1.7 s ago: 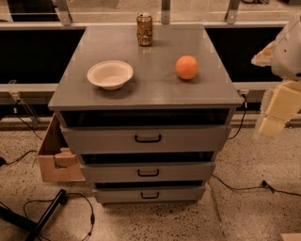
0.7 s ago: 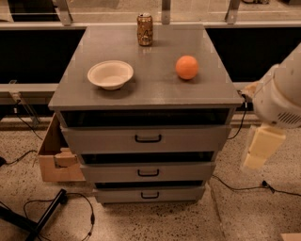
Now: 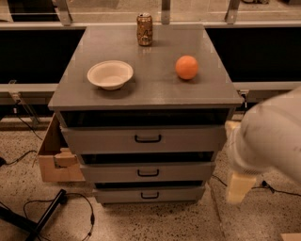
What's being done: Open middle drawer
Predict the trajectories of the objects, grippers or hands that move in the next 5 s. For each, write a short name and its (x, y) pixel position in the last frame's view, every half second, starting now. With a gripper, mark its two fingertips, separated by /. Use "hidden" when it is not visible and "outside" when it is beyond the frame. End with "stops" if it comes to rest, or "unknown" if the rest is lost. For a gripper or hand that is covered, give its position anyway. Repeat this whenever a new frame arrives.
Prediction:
robot gripper: (227, 123)/(232, 201) (219, 136)/(224, 211) (211, 148)/(215, 220) (199, 161)/(203, 228) (183, 170)/(188, 232) (177, 173)/(180, 230) (177, 174)/(177, 225) (180, 170)/(179, 217) (182, 164)/(181, 208) (182, 159)/(182, 202) (179, 158)/(179, 201)

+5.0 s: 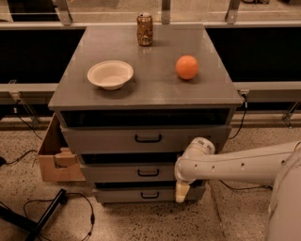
gray drawer with black handle: (148, 171) (148, 171) (148, 171) (148, 172) (148, 175) (149, 181) (149, 182) (149, 181) (149, 181) (149, 181) (149, 184)
robot gripper: (179, 158)/(179, 201) (175, 157)/(176, 199) (172, 156)/(174, 197) (173, 159)/(176, 190) (181, 169)/(182, 178) (187, 180)/(188, 189) (187, 181)/(188, 189) (188, 179)/(189, 190) (187, 166)/(189, 206) (187, 171)/(189, 210) (188, 182)/(190, 214)

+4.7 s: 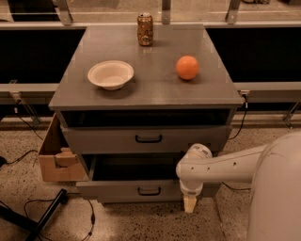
gray drawer with black handle: (149, 181) (149, 186) (149, 191) (149, 195) (149, 197) (149, 198) (149, 201) (149, 203) stops
robot gripper: (187, 172)/(189, 211) (189, 187)/(191, 215) (191, 201)/(192, 218) (193, 212)/(194, 221) (196, 216)/(197, 225) (198, 218)/(199, 227) (200, 223)/(201, 232) (202, 228)/(203, 237) (202, 228)/(203, 237) (202, 221)/(204, 239) (201, 211)/(204, 239)

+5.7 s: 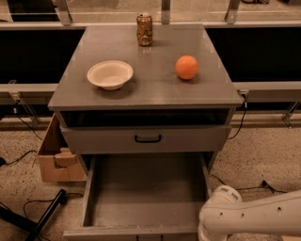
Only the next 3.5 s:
gray drawer with black handle: (149, 203) (149, 207) (149, 209) (149, 212) stops

